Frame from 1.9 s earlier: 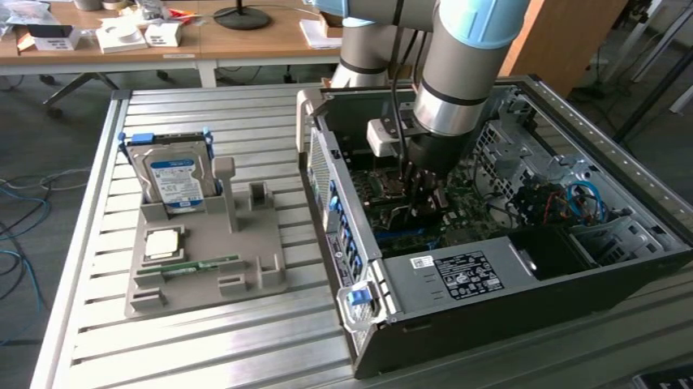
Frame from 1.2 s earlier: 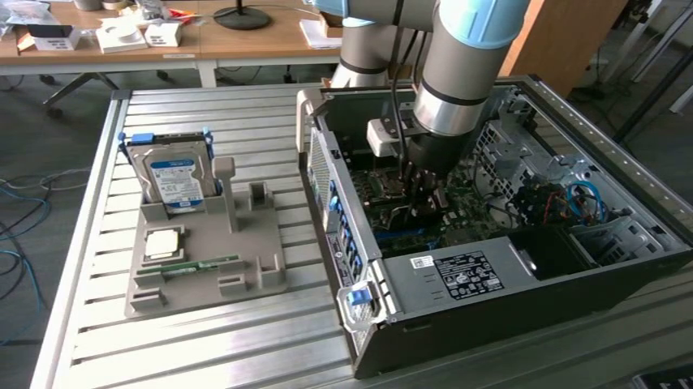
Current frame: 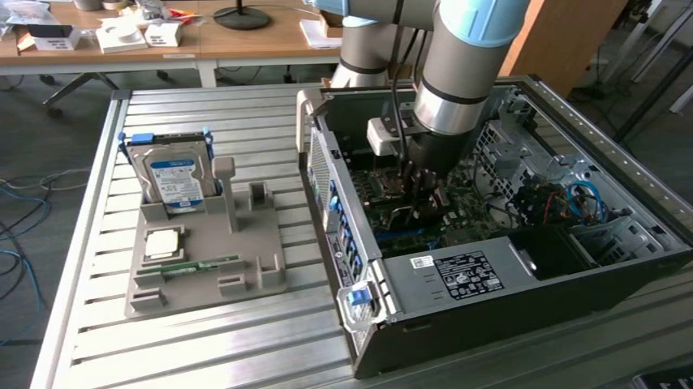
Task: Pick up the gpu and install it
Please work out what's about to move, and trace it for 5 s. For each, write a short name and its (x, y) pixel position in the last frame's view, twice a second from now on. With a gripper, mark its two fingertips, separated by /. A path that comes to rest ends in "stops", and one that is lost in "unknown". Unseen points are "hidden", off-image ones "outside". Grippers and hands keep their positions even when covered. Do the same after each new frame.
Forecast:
gripper: (406, 207)/(413, 223) (407, 203)/(415, 218) (409, 197)/(417, 213) (411, 191)/(419, 207) (413, 186)/(421, 201) (415, 181)/(423, 196) (417, 175)/(425, 190) (418, 170)/(427, 185) (419, 168)/(428, 183) stops

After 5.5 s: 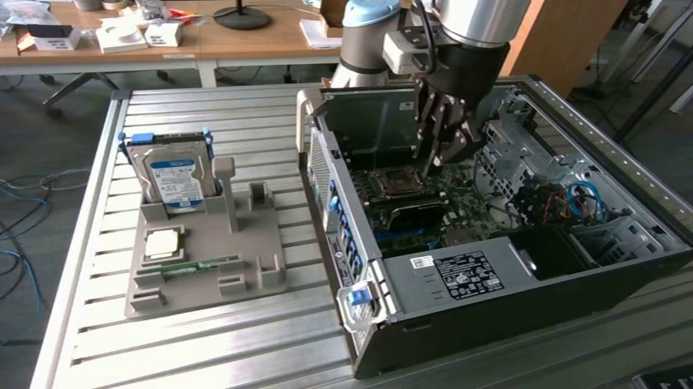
gripper: (422, 158)/(431, 173) (423, 155)/(432, 170) (423, 155)/(432, 170) (423, 155)/(432, 170) (425, 159)/(430, 167) (427, 163)/(428, 163) (427, 163)/(428, 163) (426, 166)/(426, 167) (424, 171)/(425, 172) (423, 176)/(423, 176) (421, 180)/(422, 180)

